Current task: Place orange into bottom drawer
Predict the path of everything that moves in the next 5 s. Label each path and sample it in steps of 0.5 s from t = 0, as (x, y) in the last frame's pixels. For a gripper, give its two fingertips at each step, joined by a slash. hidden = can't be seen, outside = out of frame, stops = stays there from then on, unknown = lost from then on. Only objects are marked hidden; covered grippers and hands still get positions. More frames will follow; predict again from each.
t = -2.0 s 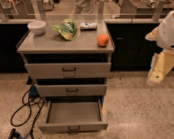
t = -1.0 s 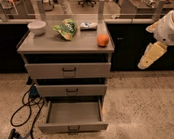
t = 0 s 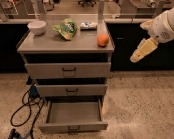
robot gripper: (133, 60)/(141, 26) (123, 52)/(131, 24) (115, 48)/(124, 24) (108, 46)/(119, 25) (100, 43)/(113, 26) (95, 39)/(109, 27) (95, 40)/(109, 27) (95, 43)/(110, 29) (95, 44)/(109, 31) (94, 45)/(109, 32) (95, 45)/(109, 32)

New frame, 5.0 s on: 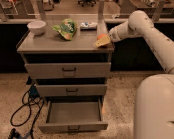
orange: (103, 40) (103, 40) (103, 40) (105, 41) (111, 42) (119, 59) (125, 75) (121, 80) (114, 93) (107, 103) (107, 103)
robot gripper: (95, 45)/(109, 32) (96, 44)/(104, 35) (97, 44)/(102, 36) (99, 44)/(104, 37) (105, 46)/(110, 39) (113, 65)/(119, 55) (119, 81)/(124, 70) (115, 86)/(120, 75) (109, 99)/(113, 89) (101, 109)/(106, 99) (102, 109)/(107, 99)

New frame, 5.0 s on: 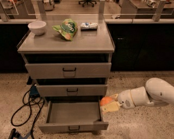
orange: (107, 103) (105, 94) (104, 89) (104, 86) (96, 91) (90, 97) (86, 100) (79, 103) (76, 105) (75, 108) (77, 109)
robot gripper: (102, 109)/(107, 99) (99, 99)/(105, 90) (98, 93)/(104, 85) (98, 89)/(105, 82) (90, 93)/(97, 87) (84, 99)/(91, 93) (80, 103)/(86, 96) (73, 106)/(79, 99) (70, 108)/(76, 102) (68, 112)/(74, 104) (71, 113)/(77, 104)

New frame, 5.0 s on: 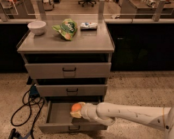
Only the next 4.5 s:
orange: (77, 109) (80, 107) (88, 101) (88, 102) (88, 106) (88, 107) (88, 109) (88, 112) stops
robot gripper: (71, 113)/(77, 104) (74, 111)/(80, 102) (82, 104)/(89, 97) (82, 105)/(89, 98) (83, 108)/(89, 102) (83, 109)/(90, 103) (83, 111)/(90, 106) (83, 113)/(89, 109) stops

